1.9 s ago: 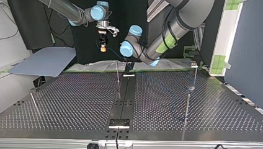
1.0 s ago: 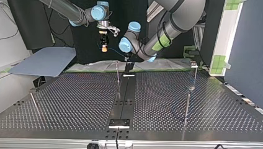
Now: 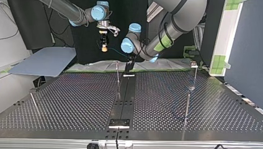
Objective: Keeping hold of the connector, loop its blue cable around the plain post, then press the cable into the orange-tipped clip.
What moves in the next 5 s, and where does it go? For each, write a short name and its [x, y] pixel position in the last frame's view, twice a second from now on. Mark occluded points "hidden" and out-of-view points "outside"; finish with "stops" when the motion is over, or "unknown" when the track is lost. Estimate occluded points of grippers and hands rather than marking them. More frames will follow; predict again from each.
robot's left gripper: [131, 62] [129, 64] [130, 63] [129, 65] [128, 64] [127, 66] [127, 67] [127, 67] [128, 70] [129, 70] [130, 71]
robot's right gripper: [105, 49] [105, 48] [105, 48] [105, 46] [104, 49] [102, 51] [99, 52] [96, 55] [93, 56] stops

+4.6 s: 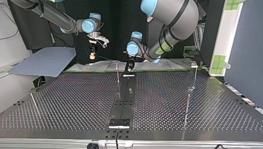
robot's left gripper: [129, 71] [130, 71] [132, 72] [134, 72] [133, 72] [133, 68] [131, 63] [131, 61] [126, 64] [123, 62] [124, 62]
robot's right gripper: [93, 56] [93, 58] [94, 59] [94, 61] [94, 60] [94, 60] [96, 60] [99, 59] stops

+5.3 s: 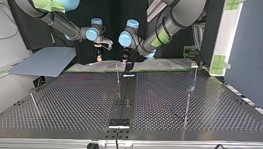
blue cable with connector: [154, 86] [154, 86] [155, 86] [156, 85] [158, 84] [159, 83] [160, 83] [162, 82] stops
robot's left gripper: [124, 62] [123, 61] [124, 61] [130, 59] [129, 58] [128, 59] [130, 60] [132, 61] [134, 62] [135, 60] [132, 61]
robot's right gripper: [100, 58] [100, 58] [101, 57] [104, 52] [105, 53] [108, 53] [111, 53] [114, 53] stops

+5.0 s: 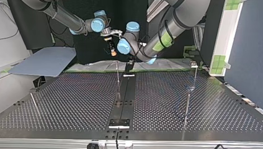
robot's left gripper: [132, 61] [131, 67] [132, 69] [137, 64] [141, 60] [141, 58] [140, 61] [141, 62] [136, 62] [136, 62] [138, 61]

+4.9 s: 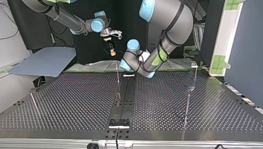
blue cable with connector: [164, 80] [164, 79] [164, 79] [164, 78] [164, 78] [165, 76] [165, 74] [165, 71] [163, 69] [161, 71] [159, 73]
robot's left gripper: [137, 62] [140, 61] [142, 58] [140, 58] [140, 57] [139, 59] [139, 61] [136, 59] [139, 53] [135, 57] [132, 60]
robot's right gripper: [113, 53] [113, 53] [113, 53] [113, 53] [113, 53] [112, 53] [109, 54] [109, 54] [105, 56] [103, 57] [99, 57]

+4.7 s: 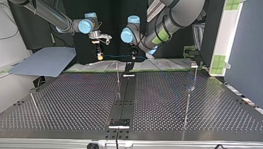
blue cable with connector: [160, 71] [158, 74] [156, 76] [155, 77] [154, 78] [153, 79] [152, 80] [151, 82] stops
robot's left gripper: [134, 59] [130, 61] [130, 61] [129, 61] [128, 64] [128, 65] [129, 69] [131, 77] [133, 79] stops
robot's right gripper: [101, 57] [97, 57] [93, 58] [91, 58] [89, 59] [88, 60] [87, 63] [83, 70] [80, 73] [84, 71] [84, 71]

